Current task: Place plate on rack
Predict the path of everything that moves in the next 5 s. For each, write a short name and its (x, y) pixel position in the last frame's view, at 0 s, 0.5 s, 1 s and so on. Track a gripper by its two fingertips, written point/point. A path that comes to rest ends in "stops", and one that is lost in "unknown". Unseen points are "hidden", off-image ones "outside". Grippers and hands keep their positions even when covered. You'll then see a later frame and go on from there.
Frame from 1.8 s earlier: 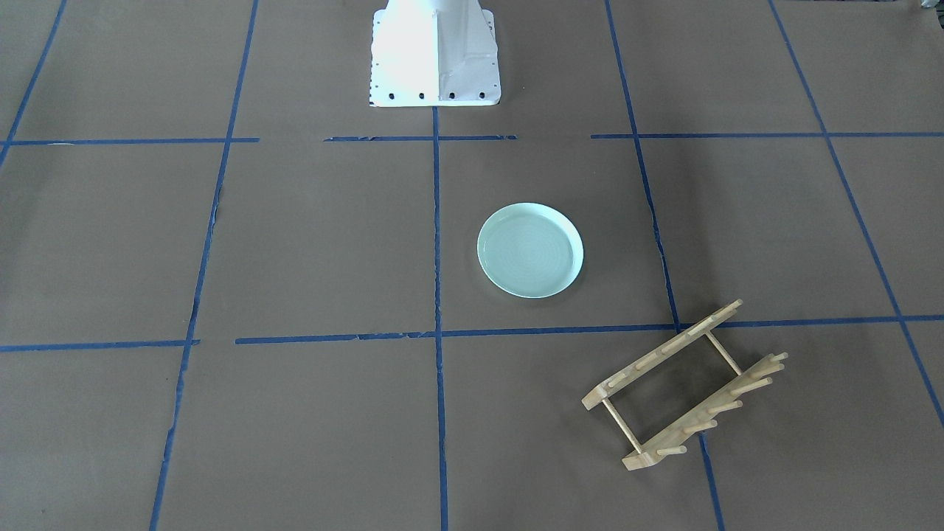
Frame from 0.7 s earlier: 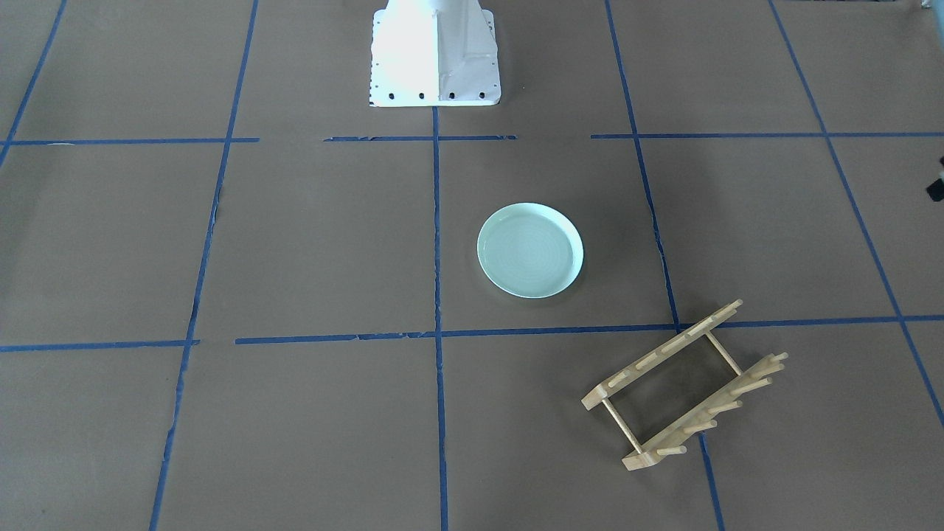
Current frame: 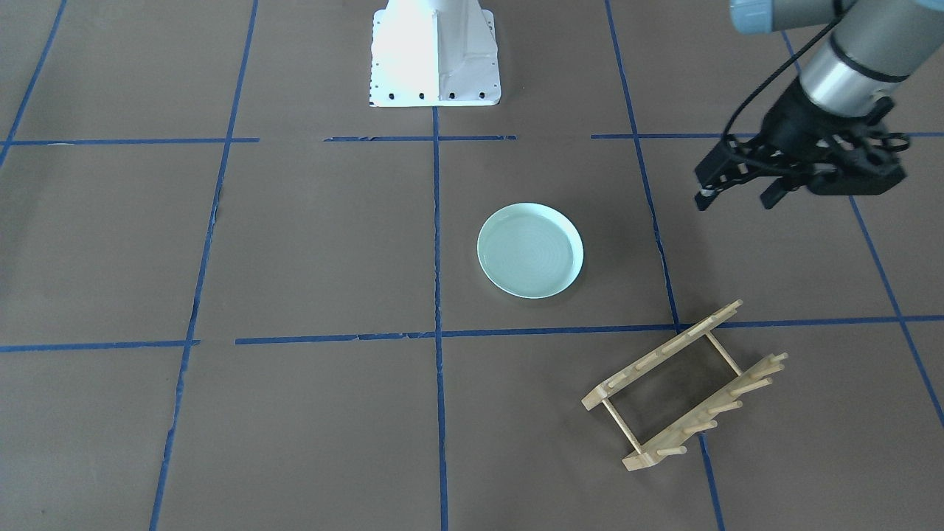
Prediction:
pale mint round plate: (529, 249) (529, 249) (529, 249) (529, 249) (530, 249) (531, 249) (534, 251) (546, 248) (590, 221) (707, 198) (835, 176)
robot's left gripper: (755, 205)/(695, 205) (622, 215)/(561, 217) (547, 227)/(491, 233) (510, 246)/(460, 251) (508, 254)/(460, 259) (506, 258)/(466, 262) (494, 260)/(478, 262) (489, 256)/(487, 256) (523, 222)/(521, 223) (645, 195)/(643, 195) (795, 147)/(793, 147)

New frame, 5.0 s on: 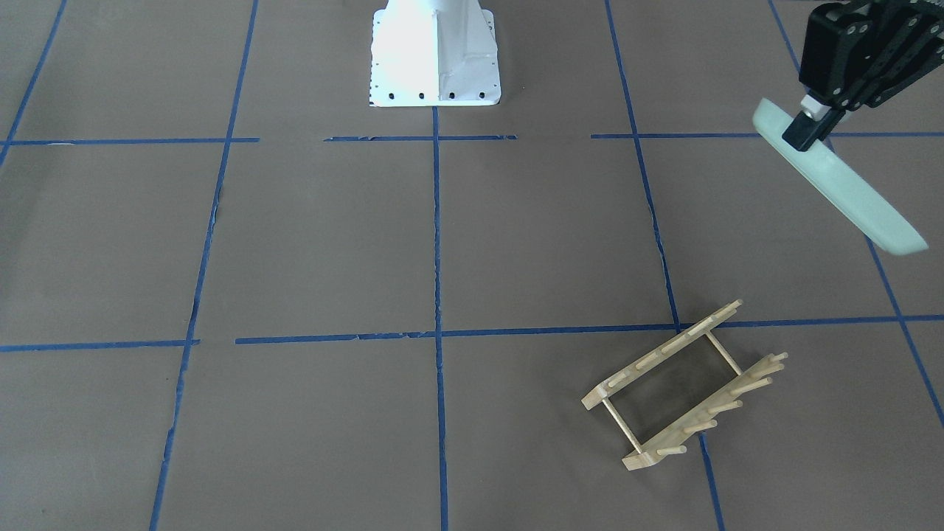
pale mint round plate: (839, 176) (826, 195) (799, 235) (771, 278) (748, 312) (726, 343) (705, 374) (698, 388) (688, 395) (676, 398) (667, 401)
robot's left gripper: (798, 147)/(796, 146) (815, 155)/(814, 154) (845, 188)/(845, 187) (777, 239)/(777, 238) (729, 305)/(729, 304) (713, 326)/(713, 325) (708, 340)/(708, 340) (698, 361)/(698, 361) (690, 368)/(689, 368) (695, 375)/(690, 369) (708, 372)/(699, 358)

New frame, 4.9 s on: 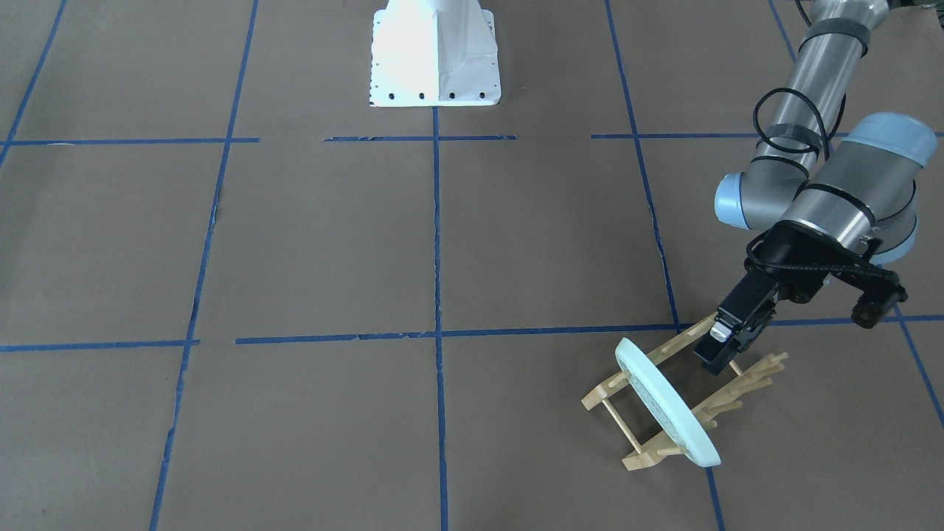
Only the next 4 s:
robot's left gripper: (705, 371)/(697, 358) (746, 368)/(724, 350) (870, 324)/(822, 302) outside/(919, 238) outside outside outside outside outside

